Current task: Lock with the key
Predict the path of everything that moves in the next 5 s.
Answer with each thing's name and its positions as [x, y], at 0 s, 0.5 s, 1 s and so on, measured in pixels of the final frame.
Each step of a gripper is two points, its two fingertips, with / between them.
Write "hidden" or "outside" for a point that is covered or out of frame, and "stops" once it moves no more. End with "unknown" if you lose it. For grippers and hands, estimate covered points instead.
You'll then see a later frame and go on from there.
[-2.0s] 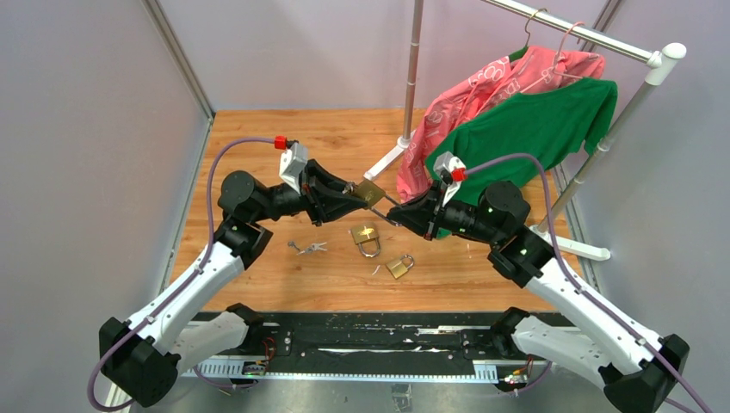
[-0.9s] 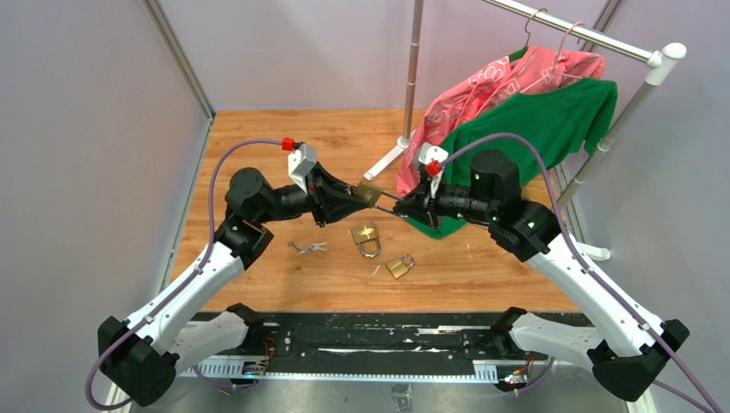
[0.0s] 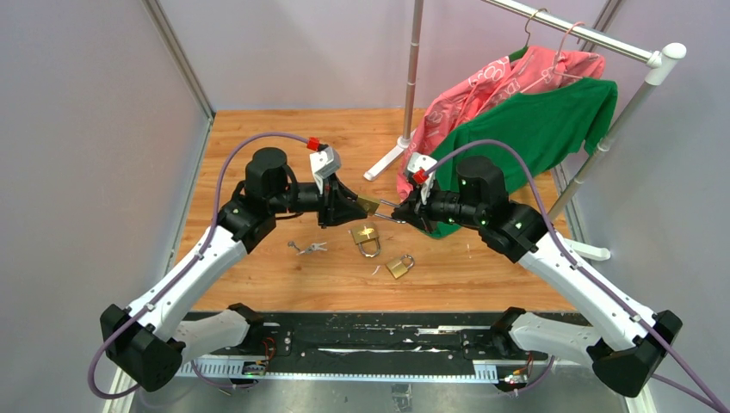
long-shackle brass padlock: [380, 209] [376, 210] [372, 212] [372, 212] [372, 211] [378, 209] [380, 209] [380, 209] [377, 213] [375, 218] [383, 231]
robot's left gripper: [366, 207]/[368, 212] [363, 209]/[365, 213] [359, 214]/[362, 218] [360, 213]/[363, 217] [361, 214]/[364, 218] [366, 208]/[369, 213] [369, 207]/[371, 212] [370, 207]/[371, 213] [363, 213]/[365, 217] [363, 217]/[366, 222] [366, 222]/[368, 227]
robot's right gripper: [391, 214]/[391, 212] [387, 215]/[388, 214] [379, 216]/[380, 215] [380, 214]/[381, 212] [376, 213]/[378, 210] [387, 208]/[389, 205] [392, 209]/[394, 206] [388, 210]/[390, 207] [383, 215]/[385, 213] [381, 221]/[383, 219] [384, 230]/[386, 227]

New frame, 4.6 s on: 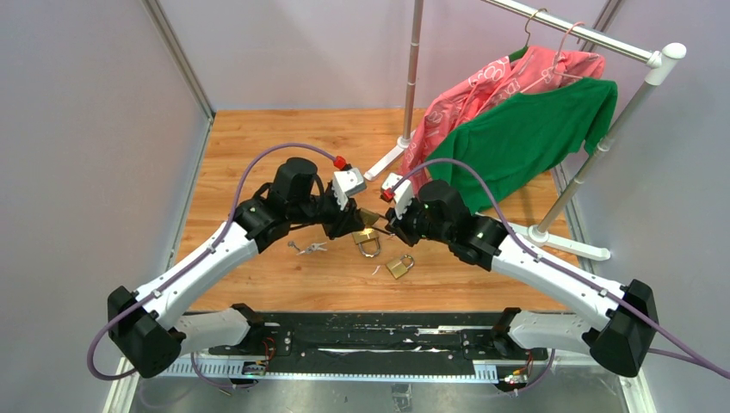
long-shackle brass padlock: [375, 221] [385, 235] [393, 236] [398, 229] [400, 218] [370, 227] [314, 254] [303, 261] stops
robot's left gripper: [363, 220]/[366, 225] [370, 228]/[373, 233] [383, 238]/[385, 243] [389, 223]/[390, 228] [387, 211]/[389, 216] [386, 206]/[386, 206] [348, 210]/[356, 218] [286, 227]/[301, 251] [303, 236]/[311, 260] [307, 245]/[317, 267] [310, 248]/[316, 263]
robot's right gripper: [381, 227]/[383, 224] [388, 237]/[390, 234] [393, 242]/[395, 239] [398, 220]/[399, 217] [398, 215]/[400, 210] [394, 216]/[403, 194] [393, 212]/[412, 194] [370, 226]/[389, 208] [373, 229]/[392, 212] [376, 229]/[395, 212] [380, 228]/[400, 210]

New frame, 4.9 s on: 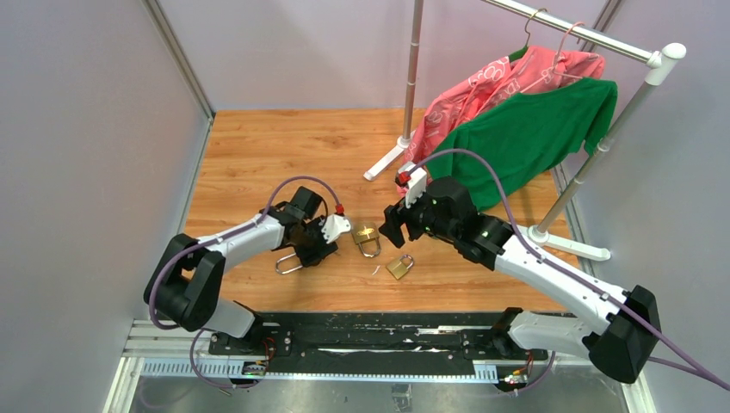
long-shackle brass padlock: [301, 260] hidden hidden hidden hidden [349, 194] [365, 194] [374, 196] stops
robot's left gripper: [311, 247]/[317, 262] [321, 239]/[325, 256] [339, 226]/[342, 244] [341, 222]/[344, 241] [339, 220]/[343, 238] [340, 188]/[348, 223] [322, 184]/[334, 228] [332, 197]/[335, 216] [343, 185]/[348, 209] [345, 194]/[347, 216] [348, 197]/[350, 212]
robot's right gripper: [379, 228]/[399, 210] [380, 217]/[401, 208] [348, 226]/[365, 223] [333, 230]/[344, 229] [337, 231]/[338, 231] [346, 214]/[348, 213] [389, 196]/[390, 192] [396, 202]/[396, 197] [398, 206]/[398, 201] stops

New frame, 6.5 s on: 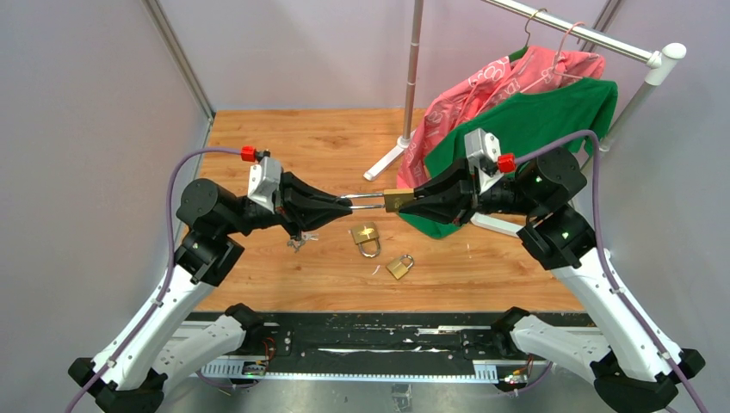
long-shackle brass padlock: [380, 201] [381, 202] [383, 203] [385, 204] [386, 204] [388, 205] [389, 206] [391, 207] stops
robot's left gripper: [354, 206]/[354, 206] [354, 200]/[354, 201] [356, 204]/[356, 204] [357, 205]/[357, 205] [352, 214]/[352, 214] [348, 217]/[348, 218] [350, 220]/[350, 220] [357, 216]/[357, 216] [359, 210]/[359, 210] [349, 210]/[349, 211] [380, 199]/[380, 199]
robot's right gripper: [399, 203]/[399, 198] [393, 198]/[393, 192] [395, 199]/[396, 194] [398, 200]/[399, 195] [394, 206]/[394, 201] [391, 209]/[391, 203] [392, 207]/[391, 201] [392, 205]/[392, 199] [386, 205]/[387, 200] [371, 215]/[373, 209] [360, 232]/[361, 226]

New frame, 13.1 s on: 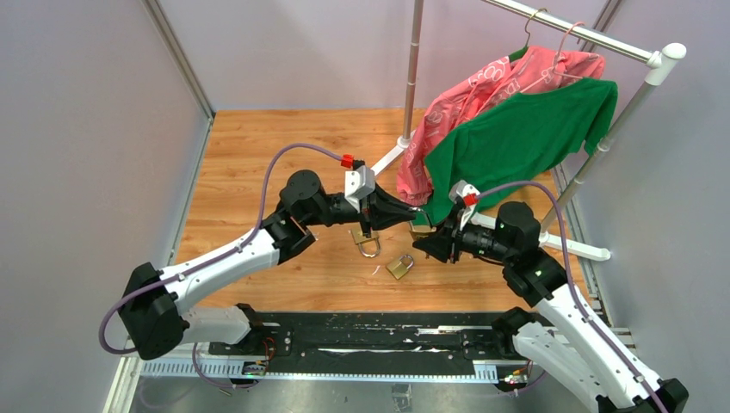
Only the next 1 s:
long-shackle brass padlock: [421, 225] [409, 229] [398, 233]
robot's left gripper: [417, 222]/[417, 222] [418, 218]/[418, 218] [400, 231]/[400, 231]
robot's right gripper: [413, 238]/[416, 232] [400, 229]/[402, 221] [385, 241]/[386, 234]

